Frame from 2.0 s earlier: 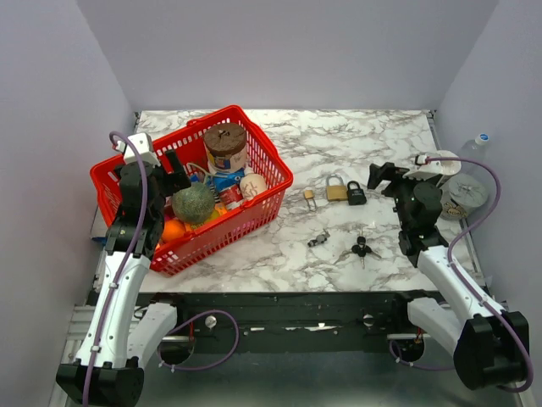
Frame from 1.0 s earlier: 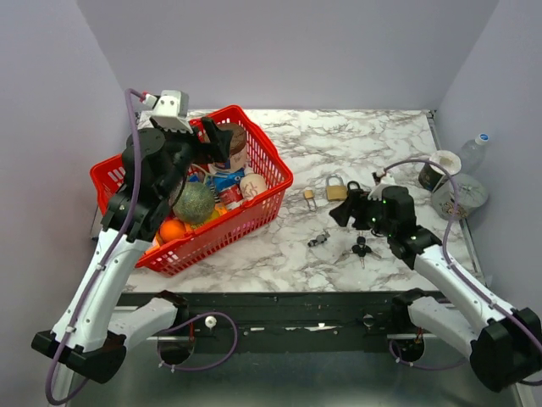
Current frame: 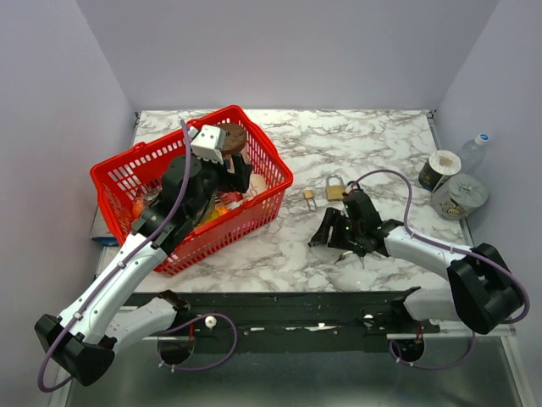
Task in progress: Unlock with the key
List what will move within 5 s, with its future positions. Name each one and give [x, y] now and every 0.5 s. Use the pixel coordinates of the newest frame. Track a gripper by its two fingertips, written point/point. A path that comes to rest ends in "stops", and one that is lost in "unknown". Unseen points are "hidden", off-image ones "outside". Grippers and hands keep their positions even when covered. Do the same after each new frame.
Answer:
key with small figure keychain: [319, 238] [315, 238] [311, 238] [308, 236] [298, 220] [298, 231] [299, 234] [299, 237] [299, 238] [300, 237] [303, 233]
robot's left gripper: [225, 158]/[252, 164] [224, 158]/[251, 165] [225, 158]/[251, 165] [229, 160]/[256, 171] [264, 173]/[280, 199] [281, 190]/[287, 219] [289, 201]/[290, 231] [292, 204]/[291, 234] [294, 214]/[293, 230] [294, 223]/[294, 223] [292, 225]/[292, 225]
robot's right gripper: [312, 240]/[327, 244] [305, 234]/[320, 238] [305, 231]/[313, 232] [309, 231]/[309, 231] [292, 210]/[292, 210] [292, 222]/[292, 222] [293, 225]/[293, 225] [293, 229]/[293, 229] [292, 230]/[292, 230] [292, 230]/[292, 230] [298, 225]/[298, 225]

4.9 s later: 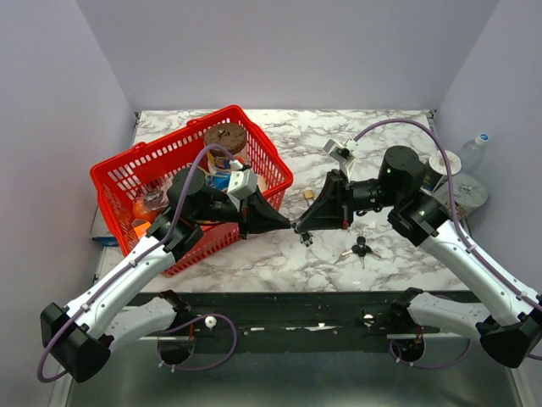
key with small figure keychain: [303, 234] [302, 231] [300, 230] [302, 228] [303, 226] [302, 222] [302, 221] [302, 221] [307, 232] [313, 242] [312, 244]
robot's left gripper: [292, 225]/[292, 225] [289, 214]/[289, 237] [283, 196]/[290, 218] [289, 197]/[296, 219] [289, 201]/[298, 222] [291, 197]/[300, 215] [293, 197]/[299, 207] [297, 201]/[297, 201] [286, 198]/[297, 222] [302, 219]/[303, 249] [307, 231]/[305, 249]
robot's right gripper: [298, 226]/[298, 226] [297, 222]/[297, 222] [294, 220]/[294, 220] [295, 219]/[295, 219] [299, 215]/[299, 215] [298, 211]/[298, 211] [297, 211]/[297, 211] [297, 212]/[297, 212] [302, 213]/[302, 213] [307, 233]/[307, 233] [305, 238]/[305, 238]

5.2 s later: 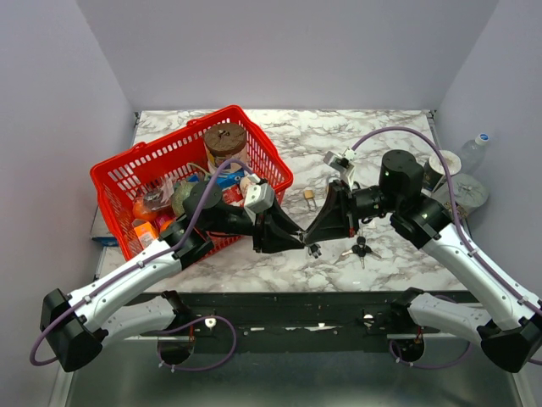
key with small figure keychain: [312, 245] [313, 246] [305, 240] [295, 238] [297, 242] [297, 243] [302, 243] [310, 220] [305, 201] hidden hidden
robot's left gripper: [306, 235]/[305, 245] [305, 240]/[305, 240] [299, 227]/[299, 227] [301, 233]/[301, 233] [301, 236]/[301, 236] [302, 238]/[302, 238] [302, 237]/[302, 238] [296, 214]/[303, 239] [294, 186]/[308, 191] [299, 180]/[311, 176] [298, 188]/[310, 183]
robot's right gripper: [305, 238]/[305, 238] [305, 239]/[305, 239] [306, 232]/[309, 221] [303, 226]/[306, 217] [300, 226]/[301, 223] [298, 230]/[298, 230] [298, 229]/[298, 229] [311, 203]/[311, 203] [309, 182]/[309, 182] [301, 190]/[301, 190] [300, 191]/[300, 191]

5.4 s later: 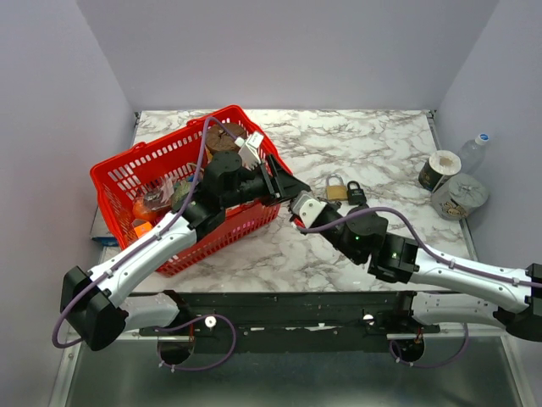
key with small figure keychain: hidden hidden hidden [293, 197] [290, 201] [288, 203] [285, 207] [283, 210] [283, 209] [296, 196] [315, 185]
robot's left gripper: [303, 192]/[310, 188] [303, 191]/[305, 189] [300, 191]/[300, 191] [296, 178]/[296, 178] [295, 189]/[295, 189] [291, 190]/[291, 190] [291, 191]/[291, 191] [291, 191]/[291, 191] [290, 190]/[290, 190] [286, 183]/[292, 200] [292, 177]/[304, 199]
robot's right gripper: [296, 193]/[296, 193] [294, 196]/[294, 196] [292, 202]/[294, 199] [303, 205]/[323, 186] [301, 204]/[308, 192] [288, 211]/[290, 202] [276, 206]/[281, 195] [280, 199]/[283, 193] [283, 196]/[283, 196] [287, 194]/[287, 194] [319, 167]/[319, 167]

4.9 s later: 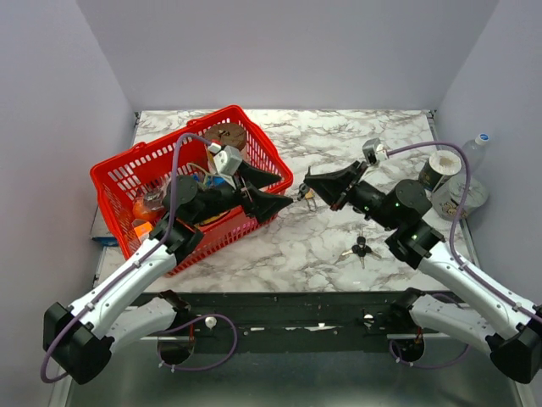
key with small figure keychain: [305, 187] [344, 182] [380, 178] [385, 180] [386, 182] [386, 183] [386, 183] [386, 184] stops
red basket of groceries: [191, 190] [191, 190] [191, 190] [191, 190] [191, 190] [191, 190] [190, 191] [189, 191] [188, 192] [187, 188] [187, 176]
robot's left gripper: [282, 178]/[293, 198] [320, 179]/[336, 198] [332, 184]/[349, 198] [319, 172]/[337, 183] [318, 173]/[335, 186] [313, 186]/[330, 199] [310, 172]/[327, 184] [301, 158]/[319, 168] [311, 187]/[327, 200] [302, 196]/[317, 211] [297, 161]/[313, 174]
robot's right gripper: [306, 177]/[306, 177] [361, 157]/[361, 157] [386, 169]/[386, 169] [393, 172]/[393, 172] [393, 174]/[393, 174] [393, 175]/[393, 175] stops

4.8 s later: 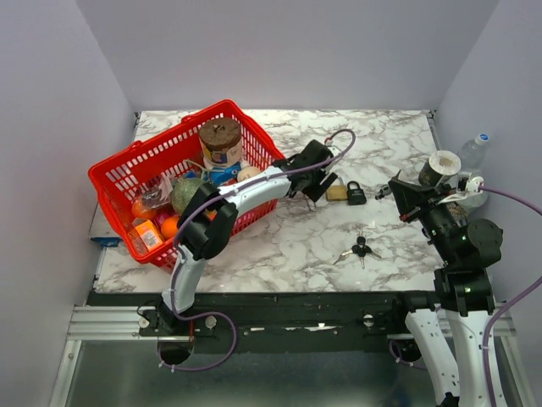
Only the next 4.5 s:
robot's left gripper: [300, 178]/[315, 192] [297, 167]/[313, 180] [304, 175]/[319, 188] [304, 193]/[318, 207] [306, 186]/[320, 199] [304, 197]/[316, 207] [304, 221]/[317, 232] [306, 213]/[321, 223] [322, 209]/[337, 220] [311, 174]/[327, 186]

